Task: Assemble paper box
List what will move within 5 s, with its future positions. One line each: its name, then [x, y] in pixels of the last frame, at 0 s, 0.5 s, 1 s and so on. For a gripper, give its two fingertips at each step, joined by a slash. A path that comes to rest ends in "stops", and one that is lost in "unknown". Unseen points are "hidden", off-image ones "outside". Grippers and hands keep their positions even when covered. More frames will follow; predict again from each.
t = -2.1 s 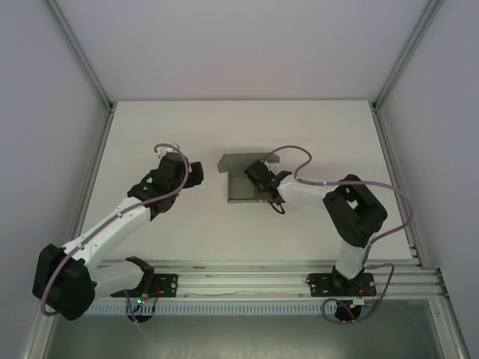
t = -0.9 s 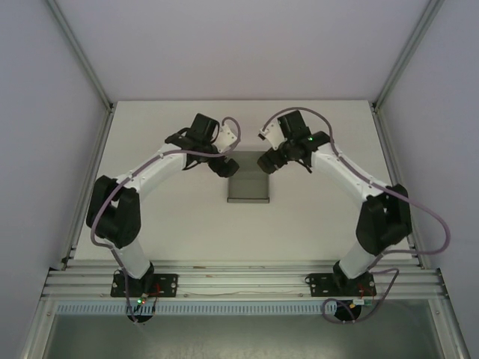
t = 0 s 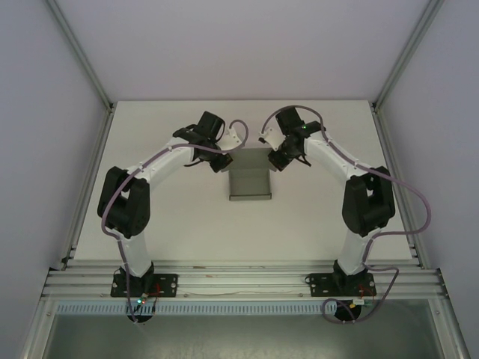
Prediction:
gray paper box: [250, 174] [249, 168] [248, 165] [249, 168] [251, 171] [249, 174] [246, 179] [248, 180] [251, 180] [251, 180] [249, 183]
robot's left gripper: [232, 160]/[232, 161] [233, 153]/[234, 153] [234, 151]/[234, 151] [237, 149]/[238, 149] [238, 161]/[240, 162] [232, 163]/[253, 168] [212, 157]/[238, 158] [218, 166]/[237, 165] [225, 177]/[239, 175] [230, 179]/[240, 177] [232, 177]/[235, 176]
robot's right gripper: [269, 160]/[269, 160] [266, 155]/[266, 155] [261, 155]/[261, 155] [262, 155]/[263, 155] [265, 164]/[265, 164] [264, 169]/[265, 169] [261, 172]/[262, 172] [260, 180]/[263, 179] [260, 192]/[271, 187] [264, 197]/[289, 189] [264, 179]/[287, 178]

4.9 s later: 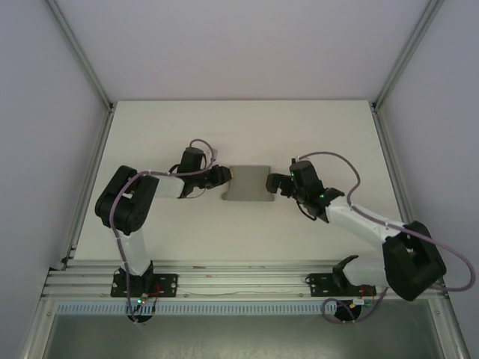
gray paper box: [249, 183] [248, 182] [247, 179] [250, 177] [257, 182] [256, 185] [254, 185] [253, 188] [253, 198] stops
robot's left gripper: [232, 176]/[235, 175] [230, 177]/[233, 176] [228, 177]/[232, 175] [221, 158]/[238, 168] [242, 180]/[250, 209] [237, 176]/[244, 202] [240, 184]/[243, 195] [237, 186]/[238, 197] [241, 198]/[241, 209] [244, 196]/[244, 206] [245, 195]/[245, 205]
robot's right gripper: [267, 183]/[291, 180] [254, 181]/[272, 183] [250, 177]/[257, 179] [255, 175]/[261, 178] [260, 175]/[266, 182] [259, 178]/[264, 186] [258, 176]/[264, 186] [263, 170]/[277, 184] [282, 177]/[302, 166] [272, 185]/[280, 178] [272, 183]/[273, 182]

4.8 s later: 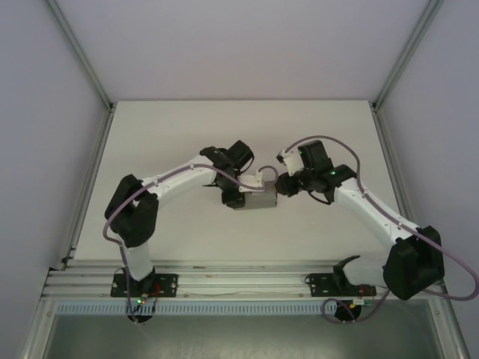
robot's left gripper: [244, 196]/[244, 205] [246, 194]/[246, 204] [246, 193]/[247, 203] [247, 184]/[251, 208] [234, 166]/[249, 190] [226, 183]/[235, 190] [228, 188]/[232, 191] [233, 188]/[233, 188] [236, 183]/[237, 183] stops
robot's right gripper: [271, 184]/[275, 181] [272, 182]/[273, 182] [273, 184]/[273, 184] [272, 184]/[272, 184] [272, 184]/[272, 184] [269, 185]/[269, 185] [269, 185]/[270, 185] [269, 188]/[269, 188] [269, 188]/[269, 188] [269, 190]/[270, 190] [265, 184]/[282, 180]

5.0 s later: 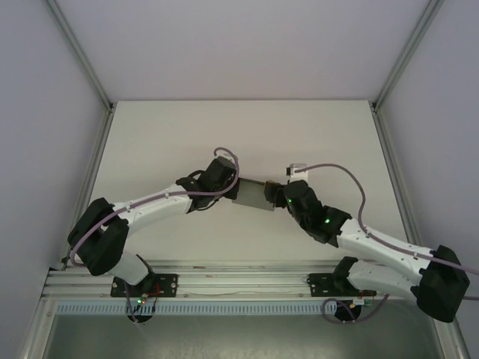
robot's left gripper: [238, 184]/[239, 184] [239, 184]/[239, 184] [233, 186]/[240, 189] [220, 184]/[244, 196] [223, 182]/[241, 185] [240, 185]/[242, 185] [240, 182]/[243, 182] [221, 175]/[245, 177] [192, 161]/[219, 162] [180, 186]/[208, 186] [178, 191]/[205, 191]
robot's right gripper: [265, 185]/[282, 181] [269, 177]/[282, 177] [270, 184]/[280, 184] [270, 183]/[279, 184] [270, 183]/[279, 184] [274, 185]/[275, 185] [273, 182]/[275, 183] [265, 182]/[280, 183] [252, 194]/[268, 169] [254, 201]/[249, 173] [252, 197]/[249, 184]

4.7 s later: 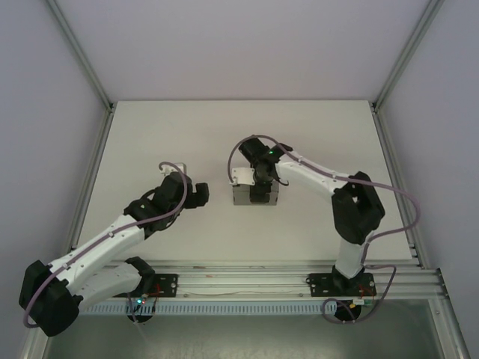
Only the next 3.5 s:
robot's left gripper: [179, 188]/[206, 188] [178, 191]/[205, 191] [177, 190]/[205, 190] [177, 189]/[204, 189] [154, 172]/[181, 165] [135, 171]/[161, 165] [141, 168]/[168, 166] [138, 165]/[165, 162]
robot's right gripper: [253, 198]/[248, 176] [253, 194]/[251, 181] [251, 186]/[248, 169] [255, 205]/[252, 178] [276, 185]/[293, 163] [323, 169]/[350, 169] [321, 164]/[346, 166] [322, 163]/[348, 165]

